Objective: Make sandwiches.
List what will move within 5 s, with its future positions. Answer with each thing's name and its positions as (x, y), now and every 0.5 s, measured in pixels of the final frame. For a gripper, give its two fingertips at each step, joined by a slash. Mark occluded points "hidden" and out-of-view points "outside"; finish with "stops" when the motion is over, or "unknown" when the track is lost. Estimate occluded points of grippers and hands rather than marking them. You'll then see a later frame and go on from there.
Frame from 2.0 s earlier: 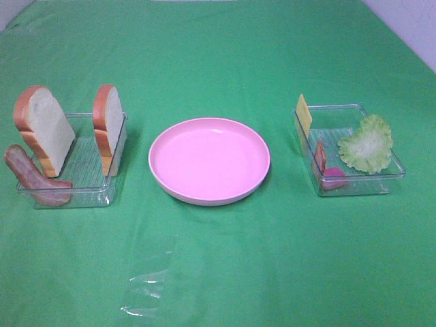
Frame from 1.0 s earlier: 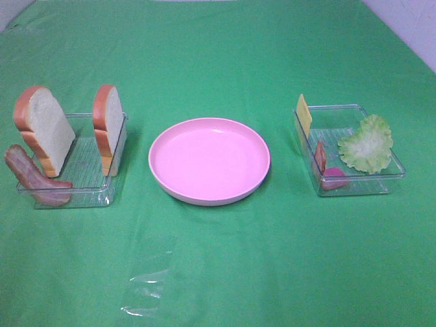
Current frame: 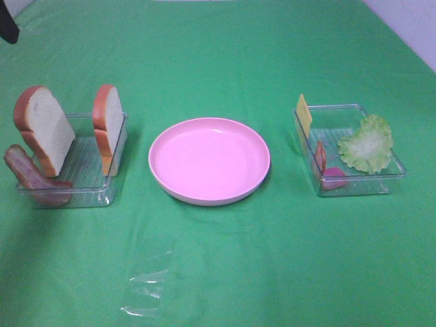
white bread slice: (108, 129) (108, 129) (108, 129) (108, 129) (108, 129) (106, 130) (102, 133) (93, 62) (145, 57) (184, 90) (221, 129)
left gripper: (0, 51)/(14, 44) (22, 73)/(97, 68) (65, 102)/(134, 101) (82, 118)/(141, 117) (91, 121)/(130, 121) (93, 123)/(115, 125) (89, 124)/(111, 128) (75, 45)/(100, 51) (123, 38)/(150, 44) (162, 73)/(189, 79) (200, 113)/(225, 119)

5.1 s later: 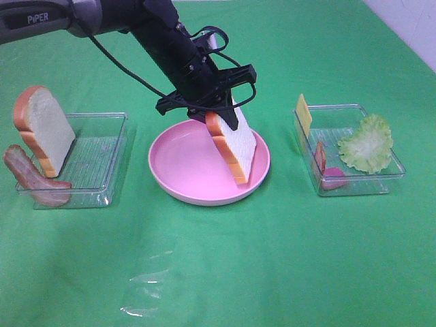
white bread slice: (230, 139) (220, 148) (205, 159) stops
left gripper: (211, 124)/(235, 129) (188, 128)/(237, 130) (161, 131)/(220, 131) (125, 74)/(188, 84) outside outside outside outside outside outside outside

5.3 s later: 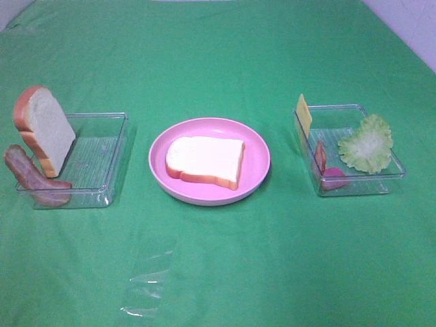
green lettuce leaf: (367, 144) (367, 144) (367, 144) (367, 144) (367, 144) (367, 144) (367, 144) (367, 144) (379, 119) (399, 75) (341, 60)
right gripper: outside outside (370, 109)/(435, 104) (366, 115)/(427, 114) (358, 126)/(411, 132) (367, 130)/(399, 133) (375, 134)/(388, 134) (378, 135)/(383, 134) (388, 109)/(393, 108) (408, 63)/(413, 61) (349, 47)/(354, 46)

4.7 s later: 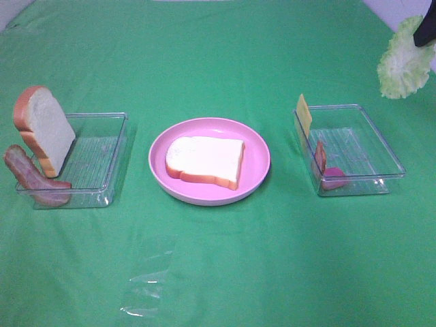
green lettuce leaf: (406, 59) (308, 61) (235, 98) (183, 129) (186, 145) (200, 154) stops
right gripper: (416, 46)/(421, 44) (316, 48)/(321, 46) (239, 87)/(243, 84) (185, 120)/(189, 117) (192, 135)/(197, 131) (210, 141)/(224, 134) (202, 134)/(241, 116) (221, 112)/(276, 87) (286, 93)/(347, 72) (322, 112)/(388, 101) (303, 144)/(365, 136)

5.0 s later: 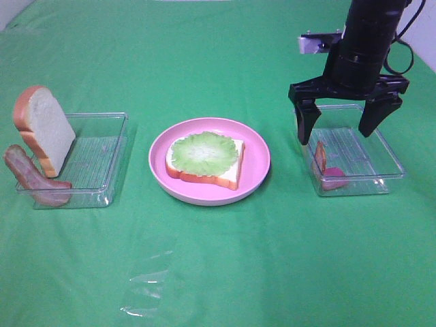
bacon strip: (327, 169) (327, 169) (333, 160) (339, 151) (329, 114) (317, 75) (266, 77) (181, 115) (184, 147) (200, 152) (208, 153)
right gripper: (303, 144)/(365, 136) (302, 164)/(354, 158) (318, 154)/(347, 150) (335, 141)/(341, 139) (329, 103)/(333, 101) (321, 64)/(326, 62) (269, 68)/(274, 65) (178, 111)/(183, 107) (193, 139)/(198, 136) (218, 147)/(224, 143) (213, 151)/(258, 125)

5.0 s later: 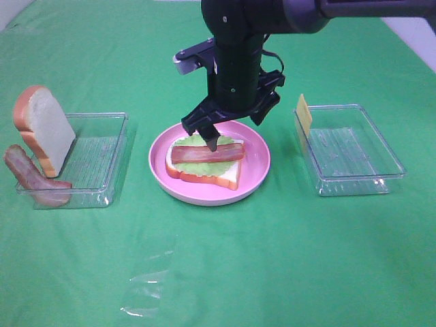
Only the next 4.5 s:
right gripper: (213, 151)/(258, 125) (263, 128)/(315, 107) (312, 105)/(372, 90) (356, 87)/(422, 77) (397, 113)/(435, 105) outside outside outside outside outside

